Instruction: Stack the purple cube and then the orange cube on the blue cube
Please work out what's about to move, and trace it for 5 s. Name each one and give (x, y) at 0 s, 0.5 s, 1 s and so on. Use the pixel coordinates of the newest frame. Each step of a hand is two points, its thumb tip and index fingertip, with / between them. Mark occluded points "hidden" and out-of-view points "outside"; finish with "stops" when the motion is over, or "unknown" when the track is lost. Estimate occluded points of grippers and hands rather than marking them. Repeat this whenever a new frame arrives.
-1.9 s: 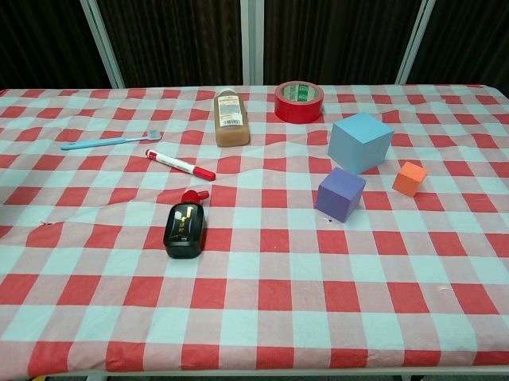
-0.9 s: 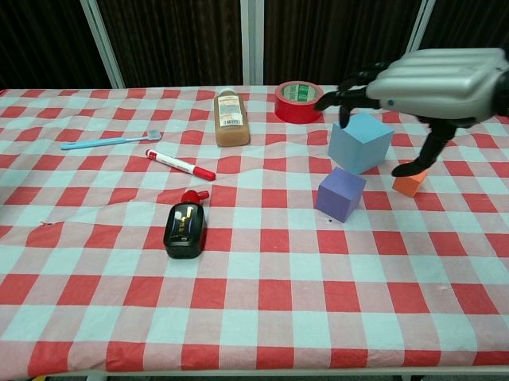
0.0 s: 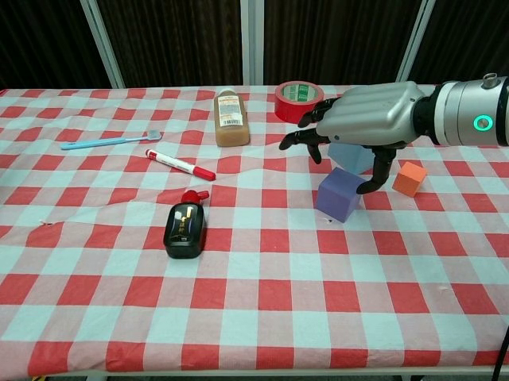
purple cube: (340, 194) (340, 194) (336, 192) (357, 134) (374, 102) (377, 106) (376, 110) (374, 113) stops
five-fingered robot hand: (359, 191)/(318, 162) (367, 201)/(328, 175) (352, 197)/(327, 174) (372, 139)/(346, 112) (388, 106)/(364, 78) (390, 110)/(369, 84) (388, 114)/(369, 89) (387, 117)/(368, 93) (386, 115)/(351, 80) (430, 70)/(404, 27) outside

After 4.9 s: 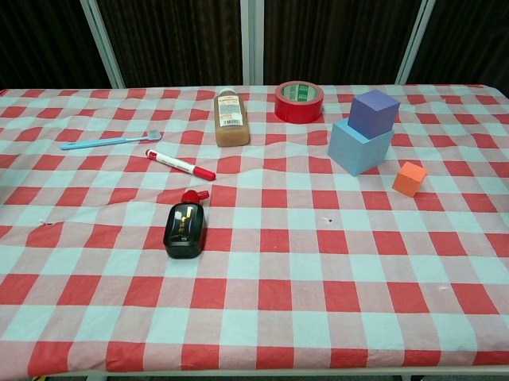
orange cube: (410, 179) (410, 179) (410, 179) (410, 179) (410, 179) (425, 152) (444, 87) (410, 56) (396, 70) (390, 74) (385, 81)
five-fingered robot hand: outside (465, 175)/(471, 146) (428, 180)/(437, 155) (407, 184)/(420, 163) (402, 184)/(417, 166) (416, 156)/(433, 136) (437, 93)/(451, 66) (409, 64)/(406, 35) (396, 77)/(388, 51) (391, 82)/(380, 56) (386, 85)/(373, 62)

